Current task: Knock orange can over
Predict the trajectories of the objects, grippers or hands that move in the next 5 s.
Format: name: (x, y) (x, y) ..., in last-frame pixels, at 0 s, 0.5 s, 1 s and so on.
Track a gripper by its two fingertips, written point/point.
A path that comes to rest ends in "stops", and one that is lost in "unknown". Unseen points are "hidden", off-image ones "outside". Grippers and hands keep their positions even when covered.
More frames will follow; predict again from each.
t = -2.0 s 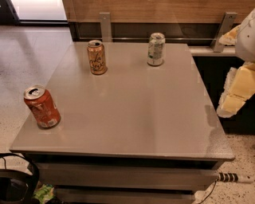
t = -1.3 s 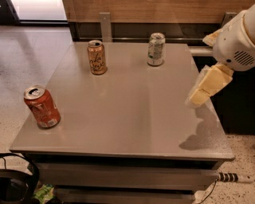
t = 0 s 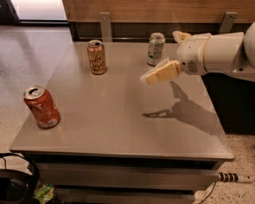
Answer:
robot gripper: (143, 80)/(175, 33) (139, 78)/(170, 32) (128, 76)/(159, 32) (115, 73)/(146, 33) (102, 71)/(136, 35) (93, 71)/(127, 38) (88, 71)/(120, 41) (86, 71)/(119, 44) (85, 71)/(118, 46) (84, 69)/(115, 47) (85, 66)/(108, 48)

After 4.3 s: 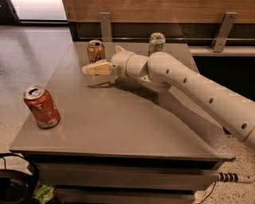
orange LaCroix can: (97, 57) (97, 57) (97, 57) (96, 58) (95, 58) (94, 58) (95, 57) (98, 55) (101, 54) (104, 55) (107, 57)
robot gripper: (84, 70)/(117, 46) (85, 67)/(110, 47) (85, 63)/(104, 49) (85, 61)/(99, 50) (85, 61)/(98, 50) (84, 61)/(96, 50) (85, 59)/(98, 49) (88, 58)/(100, 48) (90, 57)/(102, 47) (93, 58)/(104, 48) (96, 61)/(107, 50)

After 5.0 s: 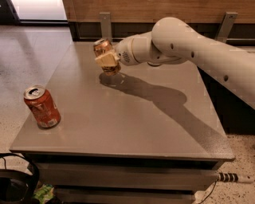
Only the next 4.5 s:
orange LaCroix can: (107, 57) (109, 61) (108, 62) (107, 64) (108, 66) (107, 66) (106, 66) (104, 67) stops
robot gripper: (96, 61)/(107, 50) (98, 64)/(109, 54) (97, 67)/(107, 55) (97, 71)/(107, 58) (98, 74)/(108, 61) (98, 74)/(108, 61) (97, 75)/(107, 62) stops

